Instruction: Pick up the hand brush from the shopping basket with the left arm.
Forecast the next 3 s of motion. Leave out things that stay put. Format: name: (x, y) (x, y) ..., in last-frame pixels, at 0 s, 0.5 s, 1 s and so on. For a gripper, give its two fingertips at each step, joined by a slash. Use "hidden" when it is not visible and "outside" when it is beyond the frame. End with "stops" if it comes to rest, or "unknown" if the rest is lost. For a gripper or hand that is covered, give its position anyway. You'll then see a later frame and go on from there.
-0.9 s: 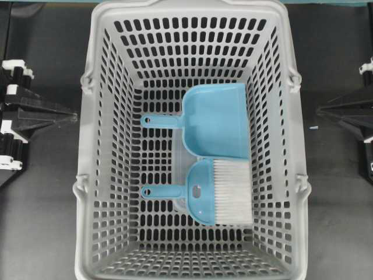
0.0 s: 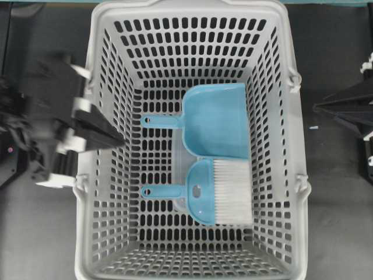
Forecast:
blue dustpan: (207, 121) (207, 121) (207, 121) (207, 121) (207, 120) (207, 116) (207, 111)
left gripper: (124, 141)/(124, 145) (140, 136)/(140, 175) (156, 138)/(156, 200) (167, 158)/(167, 206) (168, 170)/(168, 205) (167, 175)/(167, 199) (166, 180)/(166, 194)
right gripper: (314, 106)/(314, 109) (317, 95)/(318, 118) (319, 87)/(321, 125) stops

